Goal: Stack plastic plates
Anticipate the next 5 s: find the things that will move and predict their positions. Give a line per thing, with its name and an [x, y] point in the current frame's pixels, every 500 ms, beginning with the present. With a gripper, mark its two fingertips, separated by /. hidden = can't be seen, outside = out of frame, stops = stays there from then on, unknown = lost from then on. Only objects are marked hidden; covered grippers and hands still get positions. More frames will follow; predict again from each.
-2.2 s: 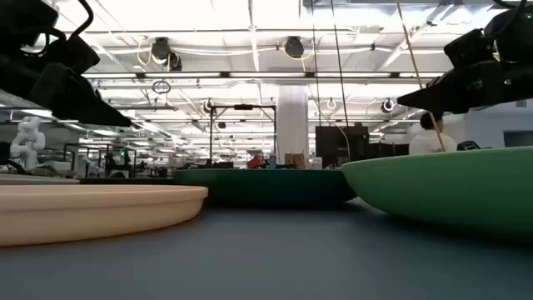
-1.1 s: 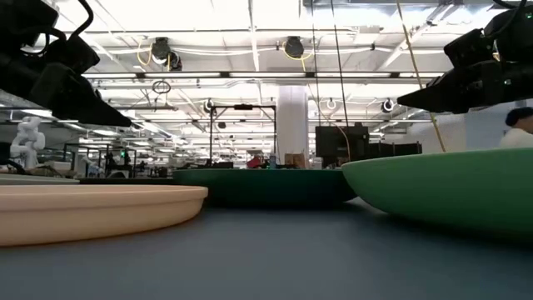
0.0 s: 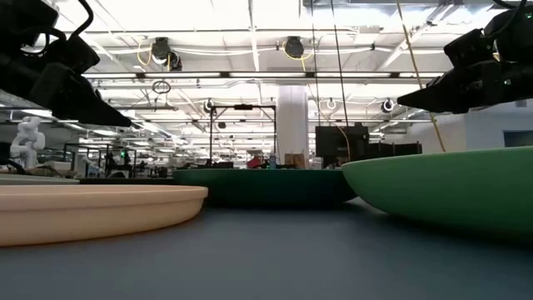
robot's left gripper: [131, 124]/[129, 123] [131, 124]/[129, 123] [132, 122]/[128, 124] [147, 53]/[146, 43] [145, 36]/[143, 23] [150, 11]/outside [224, 6]/outside [268, 62]/[279, 45] [279, 94]/[302, 73] [305, 81]/[332, 55] [337, 65]/[368, 30]
robot's right gripper: [400, 113]/[400, 113] [400, 113]/[400, 113] [398, 105]/[398, 105] [403, 59]/[403, 59] [419, 12]/[419, 12] outside outside outside outside outside outside

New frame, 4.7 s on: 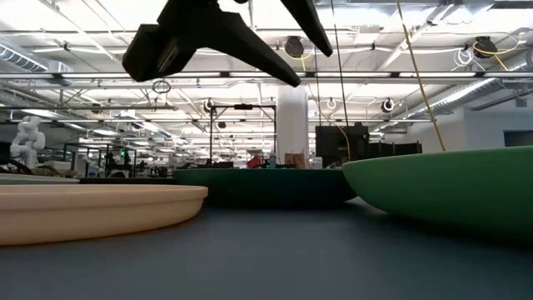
robot's left gripper: [300, 78]/[329, 50] [339, 64]/[370, 28] [338, 66]/[362, 39] [368, 56]/[368, 55] [347, 85]/[349, 84] [352, 103]/[357, 100] [342, 118]/[347, 115] [347, 118]/[356, 112] [340, 126]/[356, 117] [325, 143]/[376, 113] [329, 172]/[381, 147]

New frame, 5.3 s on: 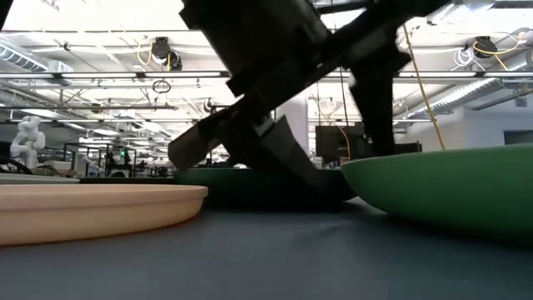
light green plate: [473, 192] [478, 192] [471, 147] [398, 139] [325, 131] [252, 122] [277, 164] [281, 172] stops
robot's left gripper: [339, 202]/[396, 177] [366, 203]/[385, 195] [367, 118]/[370, 117] [229, 20]/[230, 20] [219, 56]/[220, 56] [224, 74]/[227, 75] [228, 83]/[230, 84] [233, 69]/[232, 70] [181, 64]/[181, 63] [178, 45]/[177, 46] [173, 36]/[173, 36]
robot's right gripper: outside outside outside outside outside outside outside [431, 5]/[431, 5] outside [331, 15]/[331, 15] [257, 40]/[257, 40]

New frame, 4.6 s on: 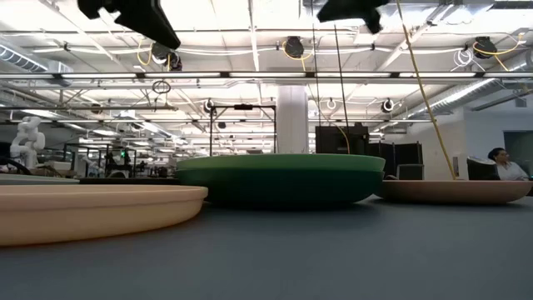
black plate: [142, 185] [142, 185] [142, 185] [142, 185] [142, 185] [142, 185] [142, 185] [140, 184] [145, 176] [183, 151] [228, 121]
robot's left gripper: [180, 45]/[179, 46] [169, 32]/[169, 31] [162, 38]/[163, 37] [162, 38]/[162, 37] [161, 38]/[162, 38] [161, 38]/[162, 38] [161, 38]/[162, 38] [161, 38]/[162, 38] [161, 37]/[162, 37] [163, 31]/[164, 30] [161, 29]/[162, 28]
robot's right gripper: [317, 20]/[317, 20] [243, 48]/[243, 48] [210, 107]/[210, 107] [195, 126]/[195, 126] [196, 147]/[202, 149] [191, 172]/[205, 176] [190, 180]/[204, 183] [188, 184]/[198, 186] [192, 171]/[193, 171] [220, 121]/[220, 121] [272, 96]/[272, 96]

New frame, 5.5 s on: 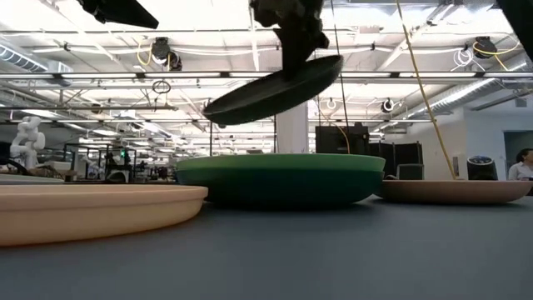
black plate: [273, 92] [271, 108] [281, 145] [285, 149] hidden hidden hidden hidden hidden hidden hidden
robot's left gripper: [159, 25]/[159, 24] [159, 24]/[159, 23] [159, 24]/[159, 23] [159, 24]/[159, 23] [159, 24]/[159, 23] [162, 19]/[162, 17] [172, 47]/[173, 46] [96, 102]/[95, 97] outside outside outside
robot's right gripper: [293, 80]/[293, 80] [304, 109]/[305, 109] [314, 137]/[316, 138] [315, 137]/[317, 139] [310, 134]/[322, 143] [314, 132]/[322, 139] [335, 137]/[336, 140] [340, 139]/[340, 142] [335, 135]/[335, 139] stops

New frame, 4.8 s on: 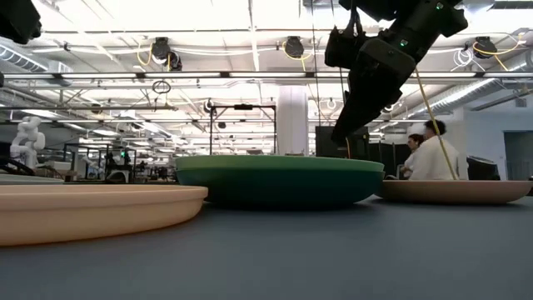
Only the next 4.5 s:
light gray plate: [8, 184] [8, 184] [8, 184] [8, 184] [8, 184] [8, 184] [12, 183] [23, 160] [70, 115] [140, 114]
robot's left gripper: outside outside outside outside outside outside outside outside [33, 103]/[29, 103] [120, 106]/[117, 107]
robot's right gripper: [334, 135]/[334, 139] [334, 135]/[334, 139] [334, 135]/[335, 139] [334, 134]/[334, 138] [333, 134]/[333, 138] [333, 134]/[333, 138] [333, 134]/[333, 138] [333, 134]/[333, 138] [334, 135]/[334, 139] [345, 141]/[344, 144]

